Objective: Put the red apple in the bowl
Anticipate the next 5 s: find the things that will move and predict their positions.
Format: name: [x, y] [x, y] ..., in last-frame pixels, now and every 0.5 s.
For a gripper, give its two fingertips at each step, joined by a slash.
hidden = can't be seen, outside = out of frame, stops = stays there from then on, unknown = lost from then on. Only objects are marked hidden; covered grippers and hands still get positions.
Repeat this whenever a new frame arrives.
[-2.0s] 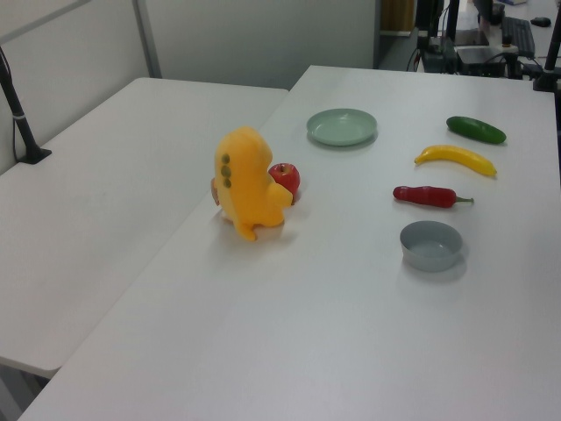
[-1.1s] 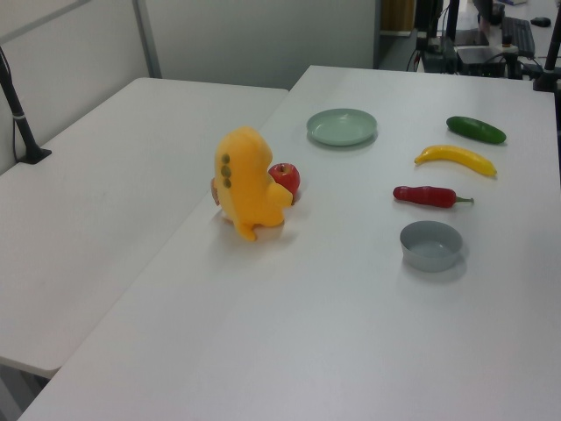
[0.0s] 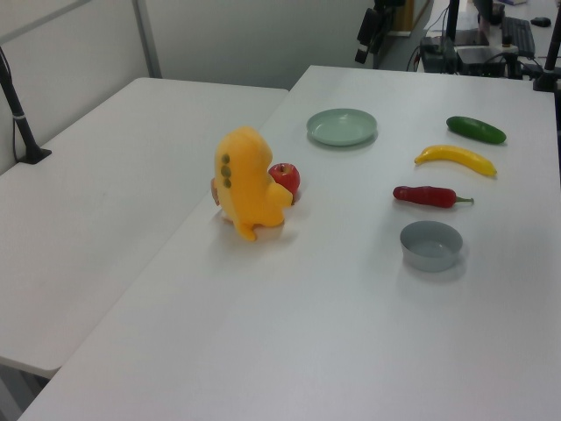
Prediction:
red apple: [284, 180] [284, 180] [284, 180] [284, 180] [284, 180] [284, 180] [284, 180] [284, 180] [284, 180] [284, 179] [288, 162]
gripper: [373, 53]/[360, 62] [374, 52]/[361, 61] [368, 53]/[355, 61] [326, 64]/[312, 73] [300, 110]/[288, 124] [290, 139]/[280, 155] [286, 153]/[276, 171] [285, 157]/[277, 176] [285, 159]/[277, 177] stops

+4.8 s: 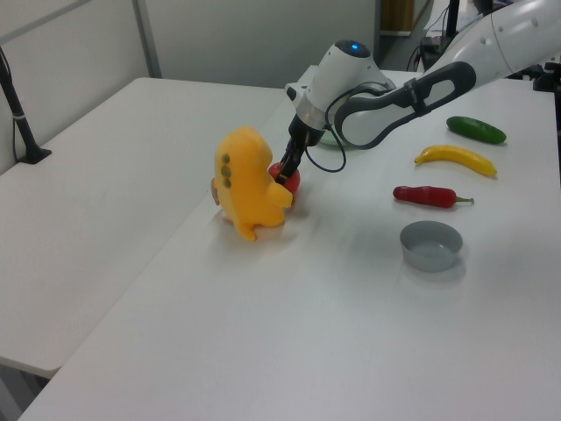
red apple: [284, 178] [294, 142] [324, 110] [384, 98] [402, 96] [403, 99] [404, 101] [398, 121] [403, 158] [412, 191] [432, 197]
gripper: [284, 164]/[280, 180] [284, 138]/[279, 153] [319, 94]/[314, 107] [384, 84]/[383, 96] [398, 84]/[397, 95] [397, 87]/[400, 98] [395, 89]/[403, 100] [389, 106]/[398, 117] [379, 161]/[390, 174] [401, 177]/[413, 191] [419, 185]/[432, 200]

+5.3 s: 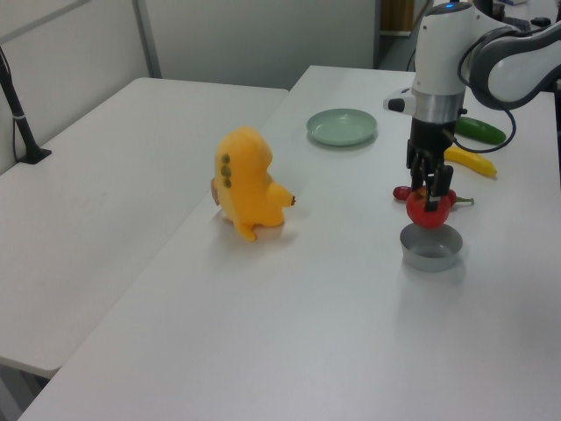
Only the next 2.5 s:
red apple: [428, 208] [429, 219] [432, 236] [439, 239] stops
gripper: [416, 193]/[428, 209] [416, 205]/[429, 220] [415, 202]/[430, 222] [405, 178]/[417, 200] [417, 85]/[421, 100] [445, 36]/[438, 47]

